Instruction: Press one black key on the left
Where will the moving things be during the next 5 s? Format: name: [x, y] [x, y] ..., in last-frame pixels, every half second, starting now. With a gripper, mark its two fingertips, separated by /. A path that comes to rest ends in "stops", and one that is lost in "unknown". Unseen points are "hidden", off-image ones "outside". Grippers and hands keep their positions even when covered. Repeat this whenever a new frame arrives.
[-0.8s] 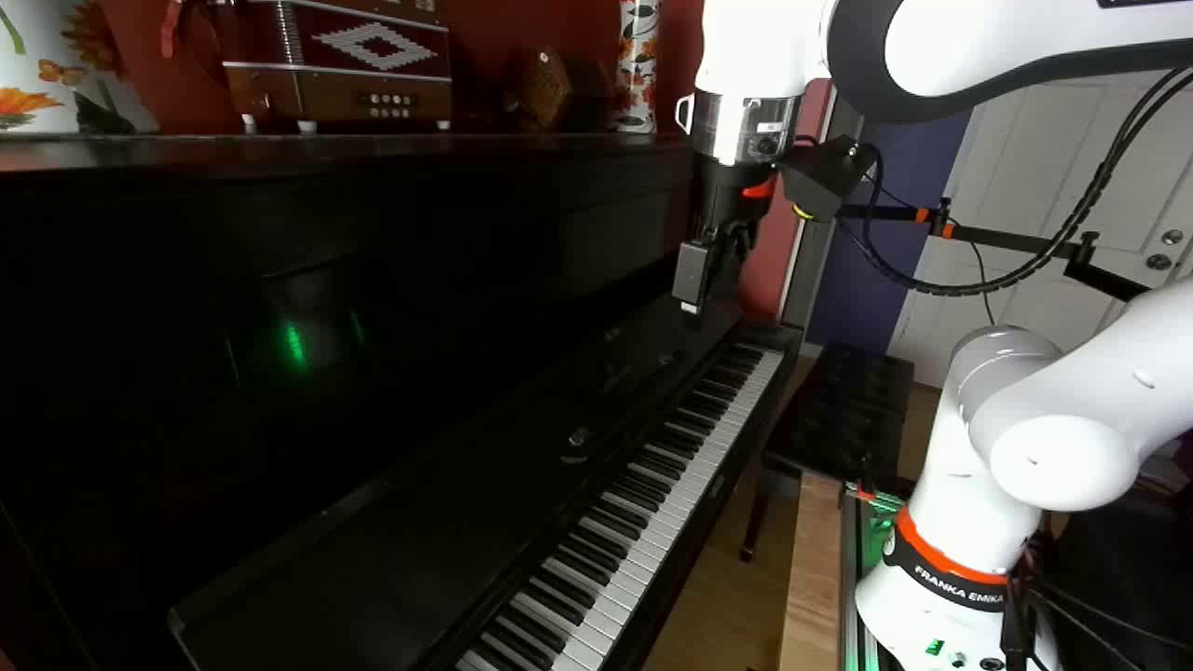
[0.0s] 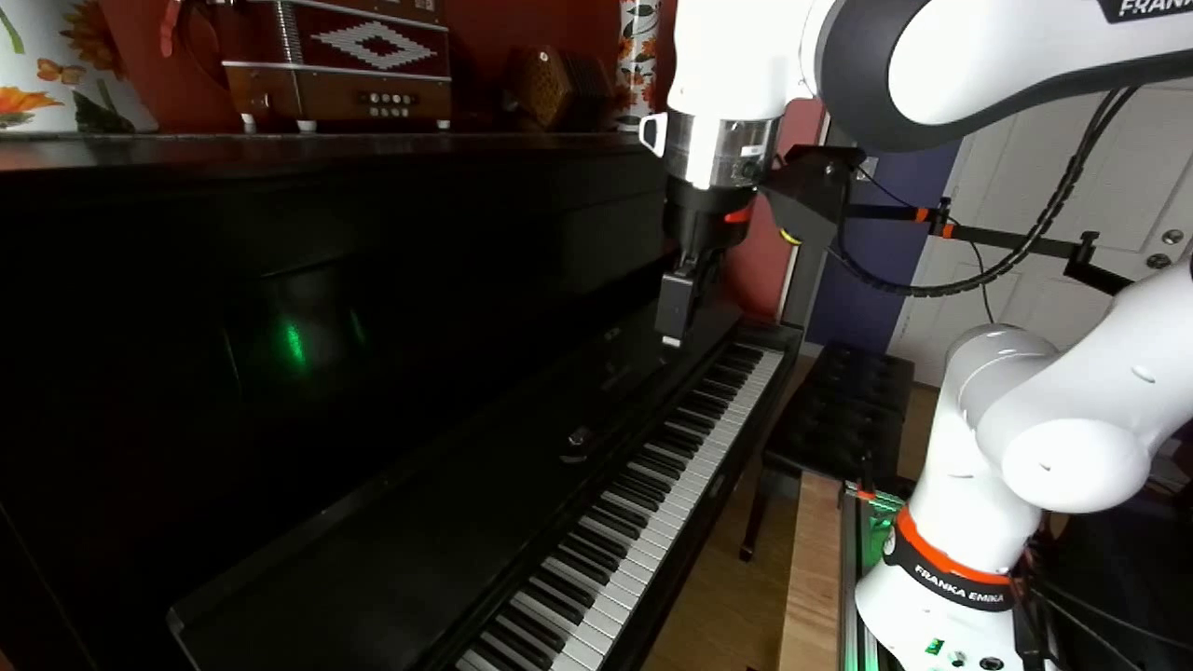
gripper: [694, 313]/[670, 357] [587, 456]/[580, 542] [557, 488]/[551, 582] [552, 529]/[539, 630] [530, 616]/outside [526, 611]/outside [515, 638]/outside outside outside stops

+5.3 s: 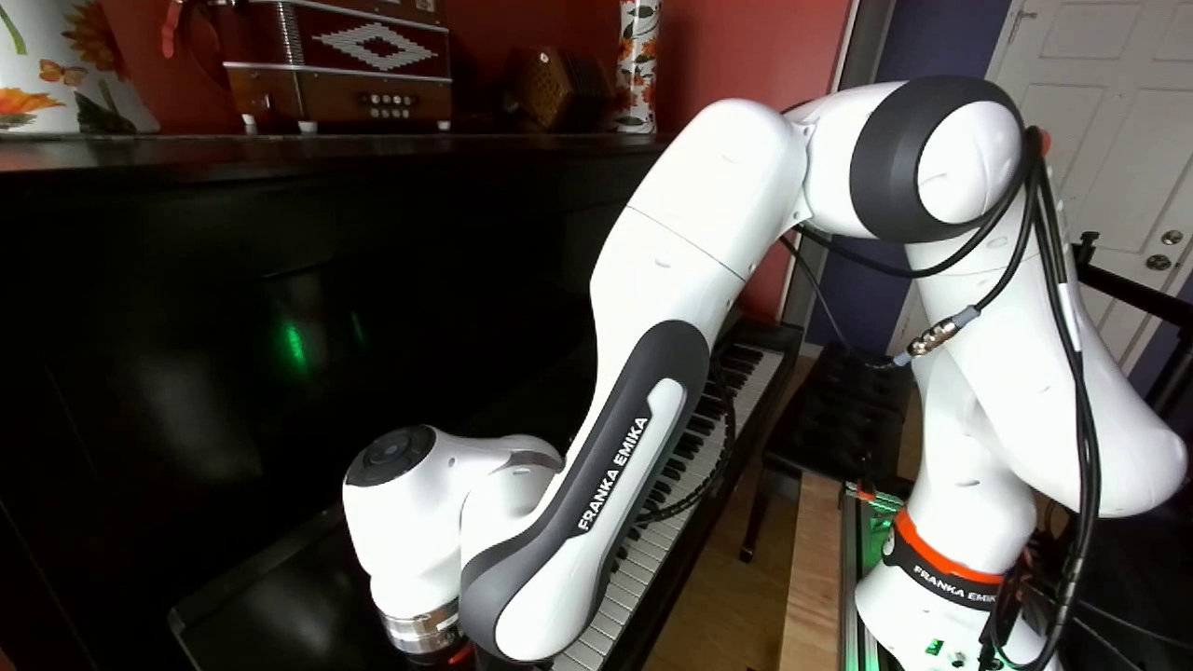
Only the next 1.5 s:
gripper: outside outside outside [458, 655]/outside

